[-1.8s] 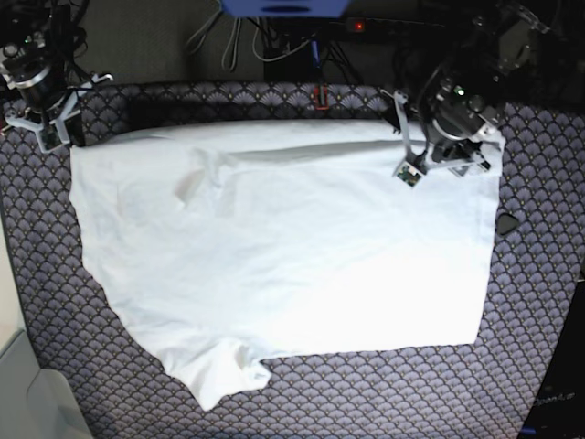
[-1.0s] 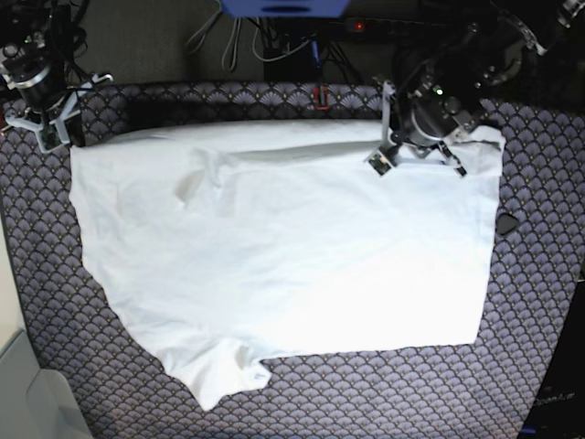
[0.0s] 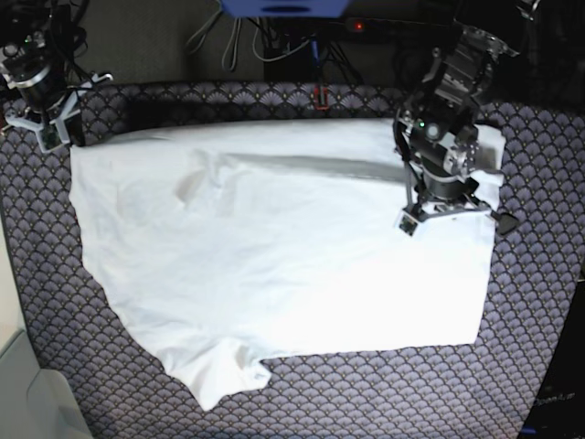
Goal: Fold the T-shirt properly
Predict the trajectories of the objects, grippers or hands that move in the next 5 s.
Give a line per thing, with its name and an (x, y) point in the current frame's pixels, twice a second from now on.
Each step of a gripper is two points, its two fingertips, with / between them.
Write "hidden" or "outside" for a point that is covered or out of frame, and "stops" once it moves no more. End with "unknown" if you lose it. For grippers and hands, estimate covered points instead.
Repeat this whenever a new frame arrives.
white T-shirt: (282, 243) (282, 243) (282, 243) (280, 240) (278, 236) stops
robot's left gripper: (447, 213)/(447, 213) (442, 180)/(441, 180) (489, 172)/(488, 172) (500, 187)/(500, 187) (515, 177)/(515, 176) (514, 178)/(514, 177) (519, 189)/(518, 189) (531, 226)/(517, 219) (500, 294)/(456, 278) (484, 311)/(442, 308) (466, 307)/(426, 311)
robot's right gripper: (82, 143)/(80, 144) (82, 143)/(80, 144) (82, 143)/(80, 144) (81, 134)/(79, 135) (89, 118)/(87, 119) (103, 87)/(88, 96) (70, 89)/(53, 97) (35, 163)/(17, 170) (98, 284)/(75, 294) (129, 287)/(108, 293) (125, 293)/(103, 299)

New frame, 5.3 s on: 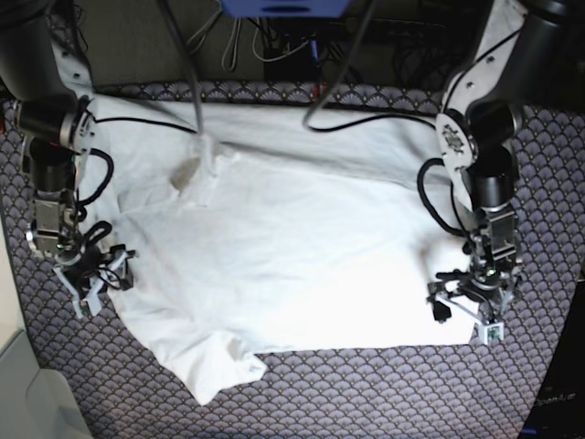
white T-shirt: (276, 232) (276, 232) (276, 232) (276, 232) (276, 232) (276, 231) (275, 225) (275, 217) (275, 207) (277, 195) (277, 182)
robot's left gripper: (485, 309)/(445, 319) (493, 292)/(455, 305) (488, 292)/(450, 306) (470, 296)/(468, 297) (463, 298)/(461, 299) (470, 313)/(468, 314) (468, 301)/(466, 301) (481, 281)/(479, 282) (491, 279)/(489, 279) (501, 256)/(499, 257) (510, 236)/(507, 237)
robot's right gripper: (131, 281)/(109, 285) (133, 280)/(113, 283) (133, 280)/(113, 283) (135, 277)/(115, 281) (132, 279)/(130, 279) (126, 279)/(125, 280) (110, 266)/(108, 267) (110, 251)/(108, 251) (111, 235)/(110, 236) (102, 203)/(101, 204) (100, 163)/(98, 164)

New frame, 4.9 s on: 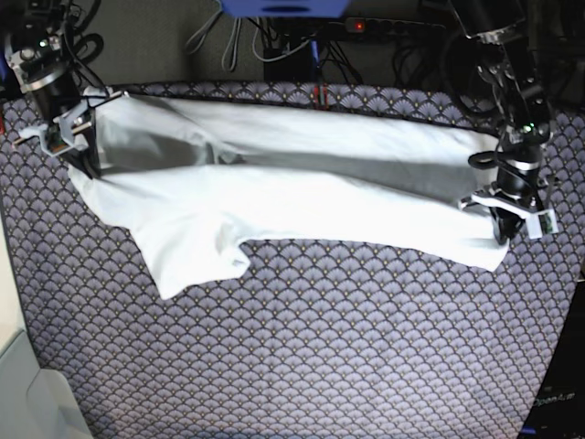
white T-shirt: (277, 184) (276, 176) (275, 173) (274, 172) (272, 171) (271, 170) (271, 170) (271, 170) (271, 170) (274, 169) (278, 165)
robot's left gripper: (509, 239)/(506, 240) (519, 210)/(517, 211) (513, 196)/(511, 197) (519, 190)/(503, 195) (522, 186)/(498, 194) (524, 180)/(494, 190) (521, 170)/(491, 179) (520, 164)/(490, 173) stops
robot's right gripper: (99, 172)/(97, 173) (102, 148)/(100, 149) (110, 125)/(109, 125) (111, 115)/(109, 116) (120, 92)/(99, 102) (50, 123)/(29, 130) (130, 216)/(99, 235) (165, 246)/(139, 263) (170, 246)/(147, 258) (171, 244)/(169, 245) (157, 222)/(155, 224)

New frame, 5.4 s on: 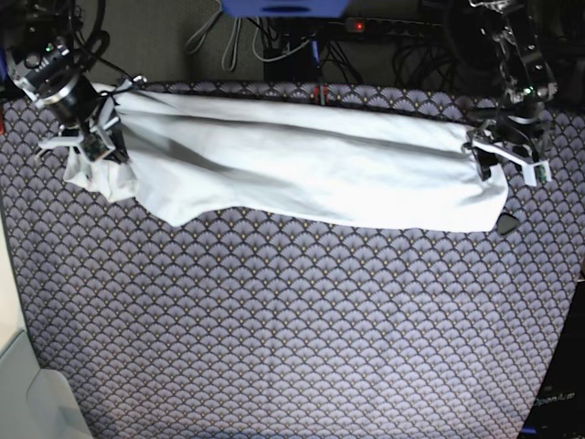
white T-shirt: (282, 162) (282, 161) (282, 161) (282, 161) (282, 161) (280, 160) (277, 160) (261, 161) (232, 162) (226, 162) (225, 161)
robot's left gripper: (518, 169)/(488, 178) (513, 170)/(483, 178) (514, 162)/(484, 168) (526, 172)/(497, 176) (497, 192)/(470, 199) (488, 190)/(468, 196) (475, 191)/(471, 192) (437, 222)/(431, 221) (284, 208)/(278, 205) (265, 182)/(259, 180) (261, 188)/(255, 186)
robot's right gripper: (126, 156)/(124, 157) (135, 131)/(133, 132) (137, 121)/(128, 127) stops

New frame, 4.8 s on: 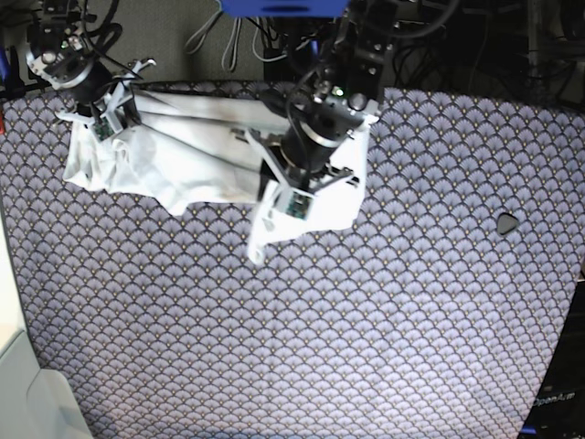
robot's left gripper: (273, 203)/(266, 201) (262, 188)/(253, 185) (297, 220)/(228, 201) (355, 212)/(287, 203) (375, 230)/(335, 229) (397, 220)/(393, 221) (412, 213)/(408, 214) (417, 216)/(413, 216) (418, 221)/(414, 221) (418, 221)/(414, 221) (424, 221)/(419, 221)
robot's right gripper: (139, 120)/(130, 126) (138, 121)/(129, 126) (139, 120)/(129, 126) (138, 123)/(129, 128) (135, 135)/(126, 141) (110, 133)/(89, 147) (91, 164)/(54, 179) (86, 148)/(52, 152) (101, 146)/(67, 149) (110, 146)/(76, 150) (110, 149)/(106, 150)

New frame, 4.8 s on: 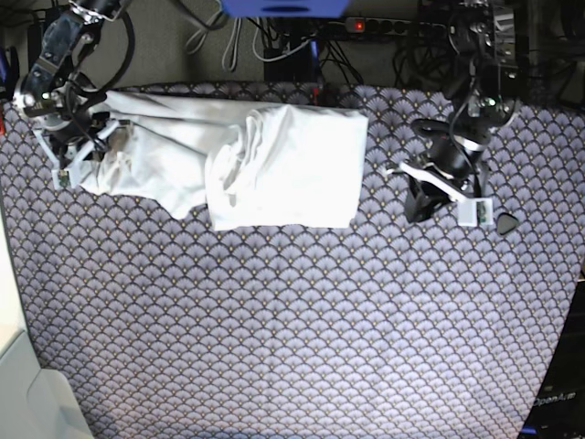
white T-shirt: (228, 162) (229, 162) (233, 163) (248, 166) (262, 172) (282, 173) (293, 173) (297, 174) stops
robot's left gripper: (418, 221)/(414, 221) (418, 210)/(414, 210) (415, 192)/(414, 192) (373, 184)/(373, 184) (375, 188)/(375, 188) (373, 192)/(373, 192) (369, 195)/(369, 195) (419, 199)/(419, 199) (487, 168)/(487, 168) stops
robot's right gripper: (113, 147)/(100, 148) (101, 141)/(98, 142) (98, 164)/(94, 165) (137, 168)/(133, 169) (181, 197)/(176, 198) (238, 187)/(234, 189) (328, 186)/(324, 189) (328, 185)/(324, 188) (332, 198)/(328, 202) (367, 177)/(355, 190) (355, 184)/(340, 204)

